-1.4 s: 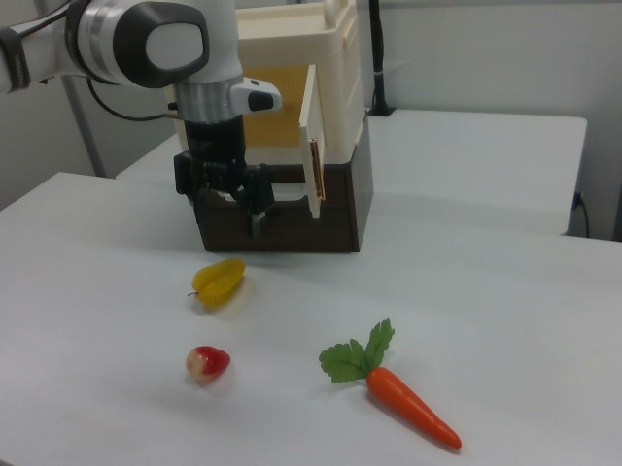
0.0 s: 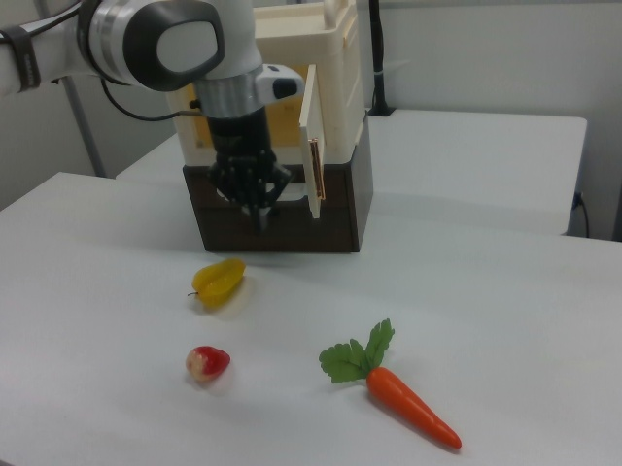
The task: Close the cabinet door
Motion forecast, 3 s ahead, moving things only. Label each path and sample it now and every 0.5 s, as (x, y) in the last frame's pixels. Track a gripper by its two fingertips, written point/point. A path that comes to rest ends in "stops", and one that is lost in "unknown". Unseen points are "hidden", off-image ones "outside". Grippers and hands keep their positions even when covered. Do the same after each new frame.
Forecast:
cream cabinet door: (313, 136) (296, 134) (279, 132) (267, 127) (262, 116) (258, 108) (258, 108)
gripper: (261, 228)/(261, 228) (334, 203)/(333, 203) (362, 181)/(361, 181) (300, 161)/(300, 161) (231, 148)/(230, 148) (224, 142)/(223, 142) (224, 134)/(223, 134)

